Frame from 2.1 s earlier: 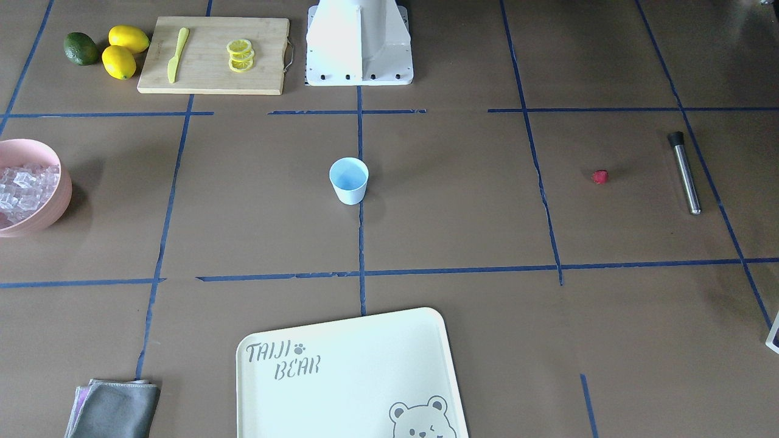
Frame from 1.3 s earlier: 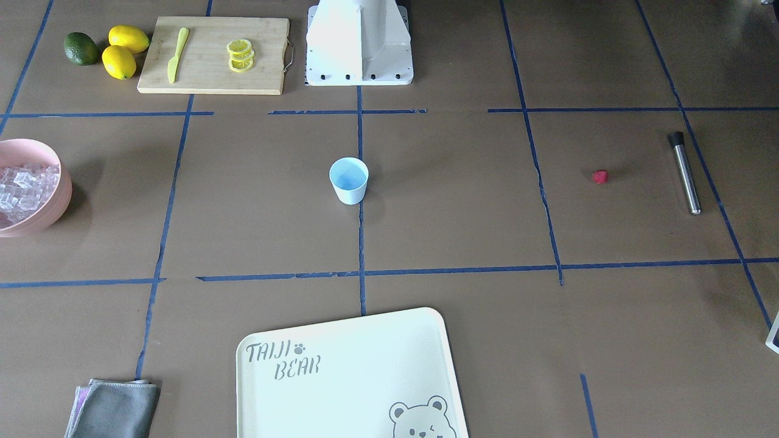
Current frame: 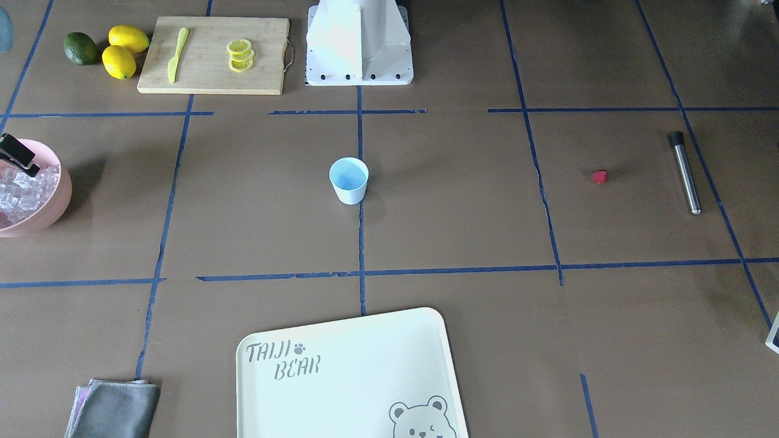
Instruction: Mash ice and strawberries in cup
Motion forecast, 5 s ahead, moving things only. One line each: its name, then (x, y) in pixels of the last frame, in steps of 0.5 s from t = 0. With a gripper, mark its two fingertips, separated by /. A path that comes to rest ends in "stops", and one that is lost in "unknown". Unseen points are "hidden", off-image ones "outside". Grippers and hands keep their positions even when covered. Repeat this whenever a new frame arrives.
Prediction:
clear ice cube: (26, 180) (26, 180) (29, 180) (87, 176) (206, 166) (326, 156) (346, 163) (348, 179) stops
robot's right gripper: (37, 172)/(1, 164) (43, 182)/(10, 174) (37, 182)/(24, 180) (50, 171)/(40, 171) (196, 156)/(188, 156) (338, 156)/(329, 155) (354, 162)/(345, 160) (360, 170)/(341, 165) (312, 163)/(274, 154) (150, 176)/(104, 172) (45, 180)/outside

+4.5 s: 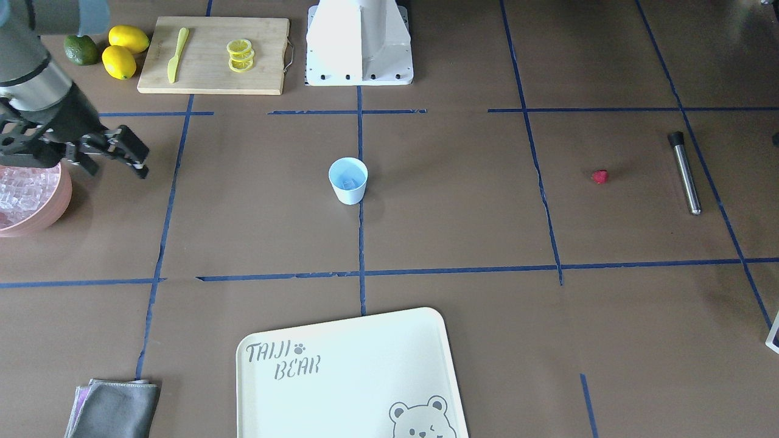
clear ice cube: (26, 198) (26, 198) (26, 198) (26, 198) (26, 198) (26, 198) (42, 195) (86, 188) (130, 180) (198, 172) (284, 165)
robot's right gripper: (152, 175)/(107, 172) (46, 180)/outside (21, 192)/outside (18, 194)/outside (23, 192)/outside (30, 194)/outside (30, 200)/outside (20, 202)/(8, 204) (71, 186)/(59, 187) (254, 166)/(244, 166) (341, 160)/(332, 160)

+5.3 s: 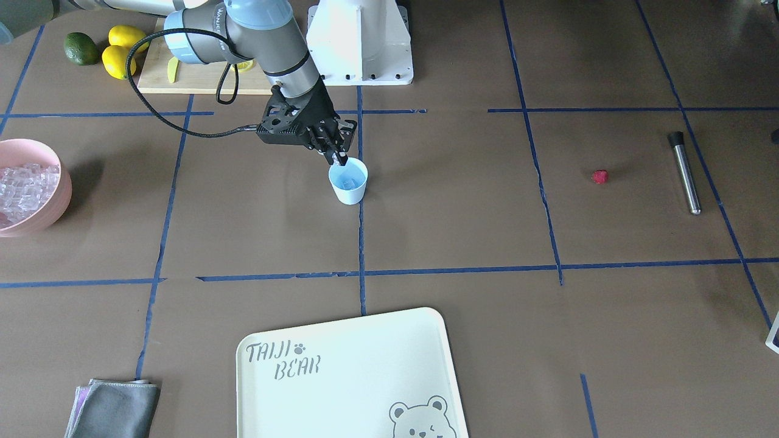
clear ice cube: (341, 161) (347, 181) stops
clear ice cube: (21, 189) (21, 189) (21, 189) (21, 189) (21, 189) (21, 189) (21, 189) (21, 189) (27, 188) (41, 186) (85, 182)
robot's right gripper: (345, 164)/(336, 163) (353, 164)/(330, 162) (328, 169)/(288, 166) (169, 176)/(124, 176) (31, 171)/outside (7, 168)/outside (15, 179)/outside (23, 183)/outside (26, 185)/outside (17, 187)/(5, 187) (80, 181)/(70, 182)

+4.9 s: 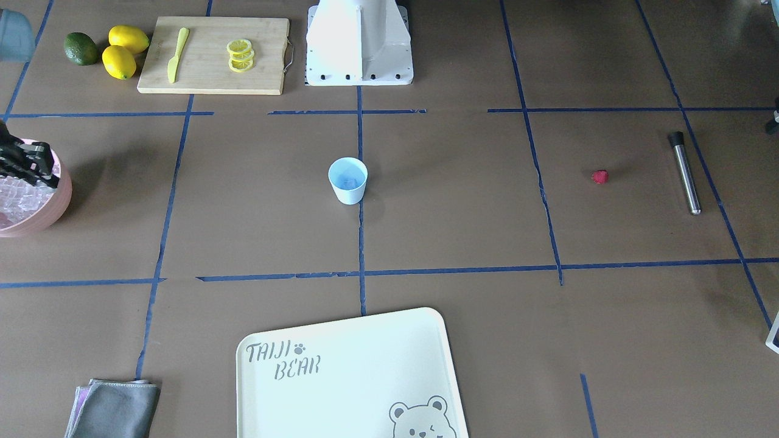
clear ice cube: (52, 185) (235, 169) (300, 169) (348, 172) (350, 176) (349, 180) stops
red strawberry: (600, 176) (600, 176) (600, 176) (600, 176) (600, 176) (600, 176) (600, 176) (600, 176) (600, 176) (602, 177) (560, 171)
robot's left gripper: outside/(765, 133) outside/(765, 133) outside/(766, 137) outside/(753, 143) (734, 167)/(691, 159) (696, 172)/(654, 164) (661, 181)/(621, 175) (627, 182)/(589, 178) (620, 179)/(585, 176) (611, 179)/(589, 177) (590, 174)/(577, 174)
robot's right gripper: (57, 184)/(46, 185) (237, 166)/(227, 166) (350, 175)/(341, 173) (359, 175)/(350, 174) (358, 173)/(347, 171) (360, 174)/(329, 168) (276, 173)/(237, 166) (236, 177)/(197, 170) stops

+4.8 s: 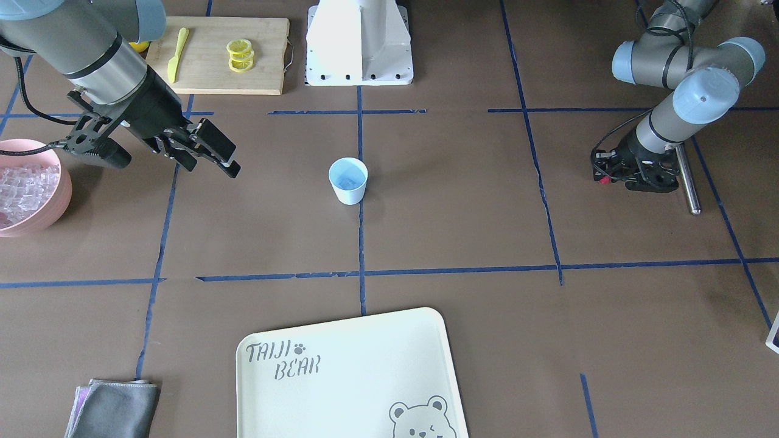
red strawberry: (604, 178) (509, 164) (416, 151) (377, 158) (350, 167) (346, 178) stops
robot's left gripper: (603, 179)/(591, 178) (552, 166)/(540, 165) (423, 154)/(410, 154) (372, 157)/(359, 158) (355, 167)/(340, 169) (397, 166)/(355, 171) (544, 166)/(503, 166) (652, 168)/(610, 166) (694, 189)/(655, 185) (702, 192)/(666, 187) (701, 190)/(667, 187)
robot's right gripper: (235, 172)/(195, 166) (208, 174)/(170, 167) (102, 176)/(64, 174) (67, 168)/(30, 166) (66, 168)/(29, 166) (64, 171)/(27, 168) (50, 170)/(9, 170) (39, 163)/outside stops

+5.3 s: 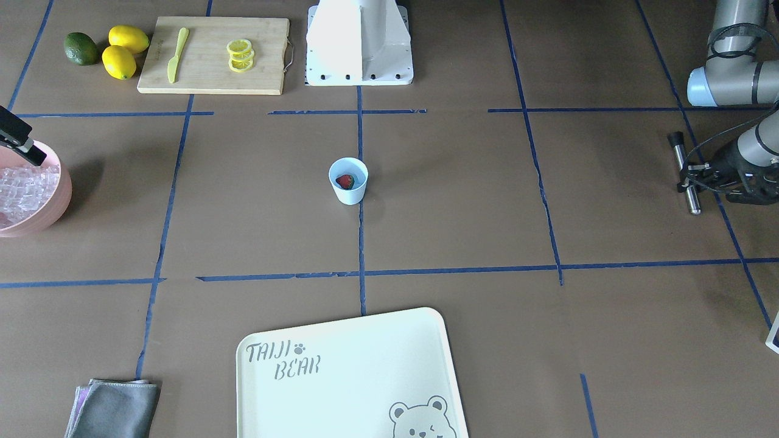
steel muddler with black tip: (685, 173) (660, 182) (587, 178) (482, 164) (419, 139) (360, 112) (335, 129) (333, 133) (335, 134) (364, 145) (459, 182)
robot's left gripper: (692, 190)/(670, 188) (666, 197)/(656, 195) (606, 201)/(594, 194) (480, 183)/(468, 171) (393, 146)/(380, 135) (349, 113)/(336, 103) (328, 131)/(316, 122) (330, 154)/(319, 146) (332, 156)/(320, 147) (348, 135)/(335, 126) (455, 180)/(439, 174)

